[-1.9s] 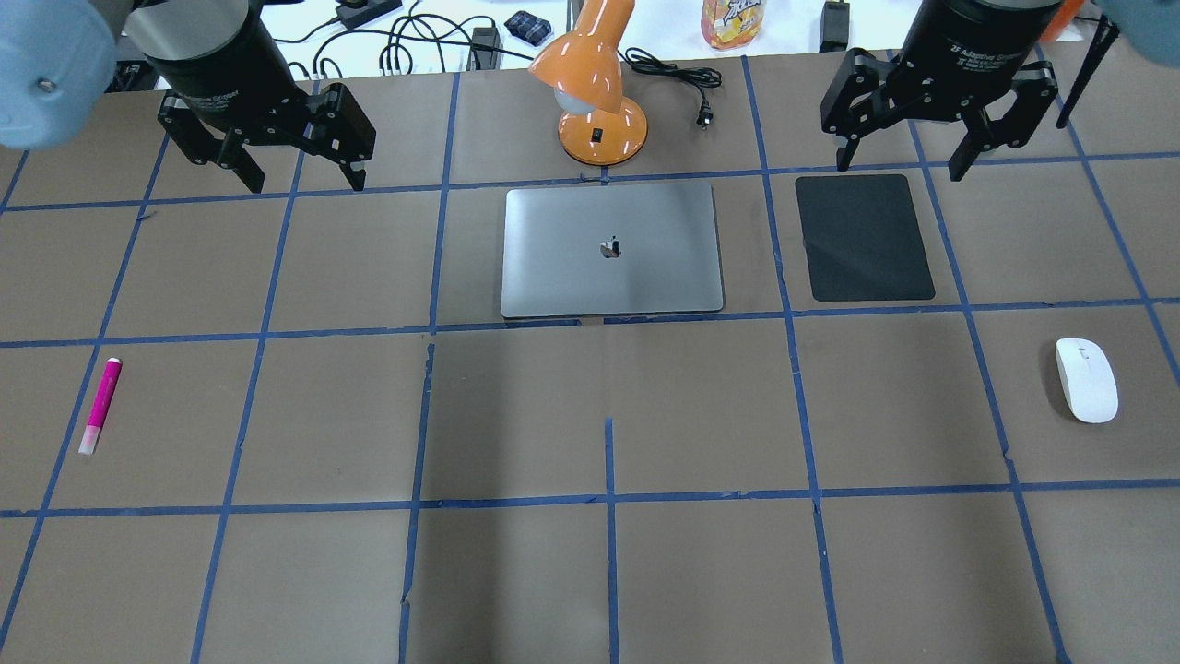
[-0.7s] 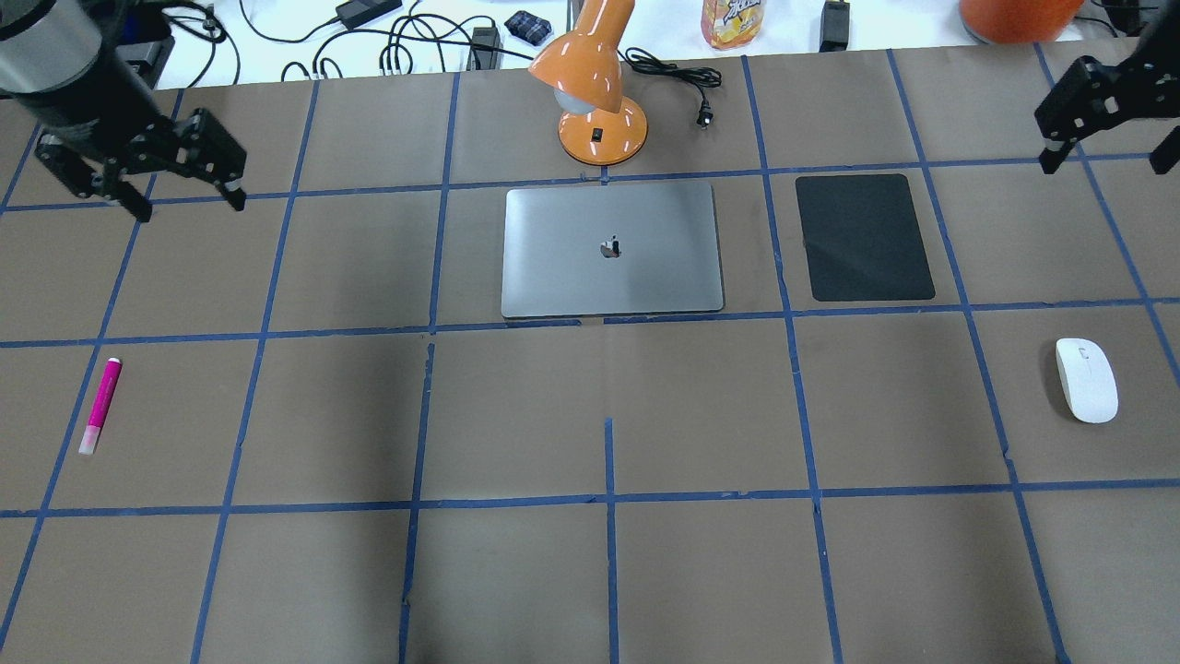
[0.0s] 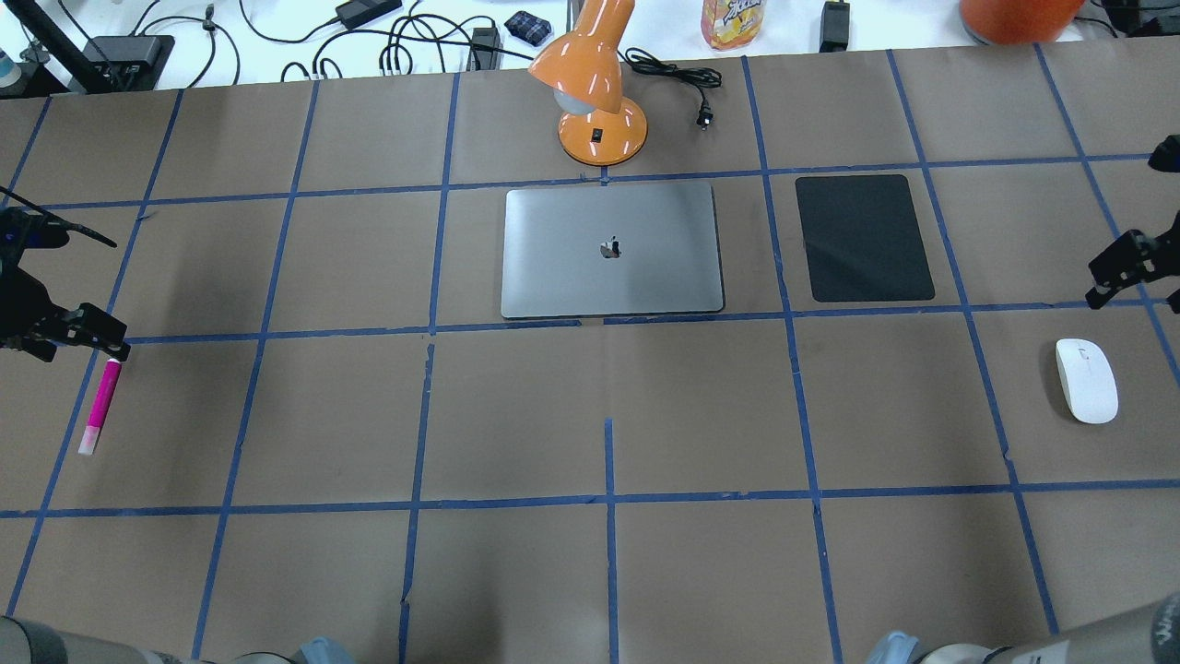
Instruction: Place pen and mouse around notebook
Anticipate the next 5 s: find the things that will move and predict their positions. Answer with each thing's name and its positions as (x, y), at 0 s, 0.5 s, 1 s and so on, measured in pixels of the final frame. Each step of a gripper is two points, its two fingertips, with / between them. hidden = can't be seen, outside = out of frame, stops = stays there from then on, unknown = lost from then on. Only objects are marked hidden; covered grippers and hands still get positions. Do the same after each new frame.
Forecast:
pink marker pen: (101, 406) (101, 406) (101, 406) (101, 406) (99, 405) (88, 401) (105, 382) (265, 374) (428, 365) (542, 368) (580, 366)
white computer mouse: (1086, 380) (1086, 380) (1086, 380) (1086, 380) (1100, 367) (1107, 300) (1016, 219) (955, 224) (896, 230) (865, 231) (865, 231)
robot's left gripper: (56, 353)/(124, 351) (39, 387)/(108, 387) (44, 397)/(108, 396) (68, 401)/(117, 399) (82, 404)/(111, 403) (86, 400)/(97, 399) (105, 381)/(118, 380) (225, 357)/(239, 352) (423, 359)/(434, 349) (539, 372)/(544, 361) (575, 372)/(577, 360)
robot's right gripper: (1097, 293)/(1175, 297) (1074, 352)/(1146, 357) (1062, 367)/(1132, 373) (1059, 370)/(1124, 376) (1069, 370)/(1114, 374) (1079, 296)/(1126, 296) (984, 212)/(1029, 209) (876, 210)/(917, 213) (840, 224)/(880, 227) (842, 226)/(884, 228) (845, 209)/(908, 212)

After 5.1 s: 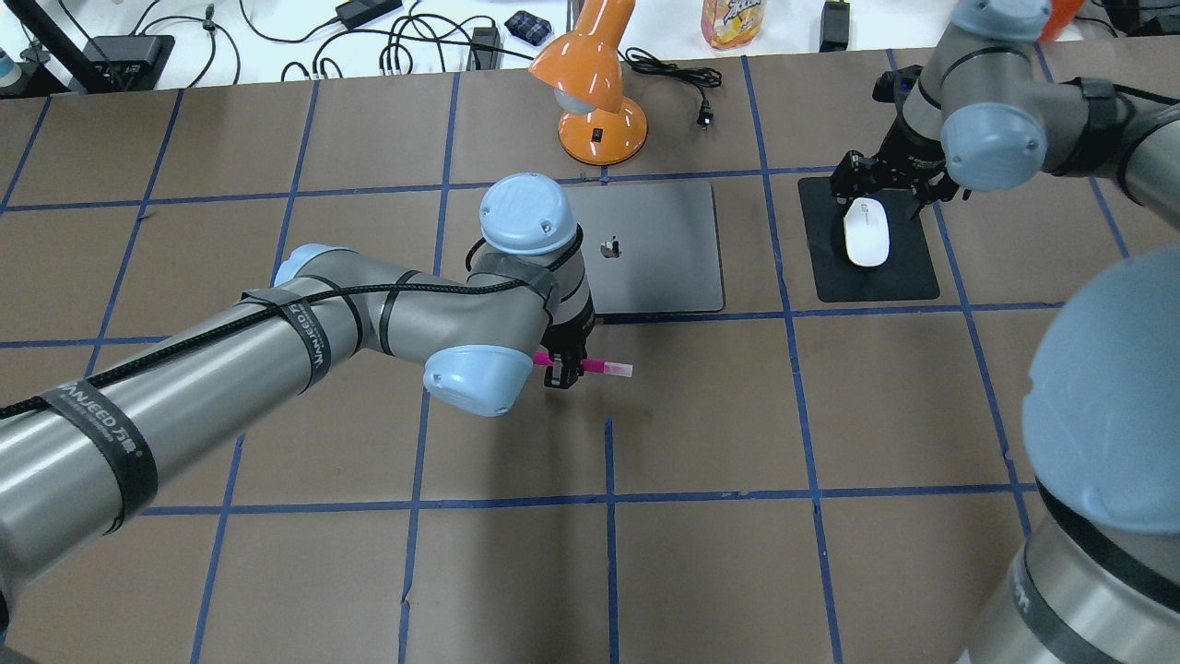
pink marker pen: (583, 365) (615, 386) (619, 398) stops
robot's left gripper: (578, 372)/(580, 361) (615, 396)/(616, 384) (594, 415)/(599, 382) (532, 358)/(559, 304) (363, 307)/(425, 259) (208, 297)/(297, 274) (193, 267)/(288, 249) (269, 239)/(363, 227) (302, 234)/(396, 225) (297, 231)/(391, 224) (281, 231)/(374, 221)
robot's right gripper: (848, 207)/(913, 210) (864, 197)/(946, 201) (847, 218)/(947, 222) (865, 213)/(973, 213) (810, 183)/(910, 178) (796, 171)/(894, 165) stops

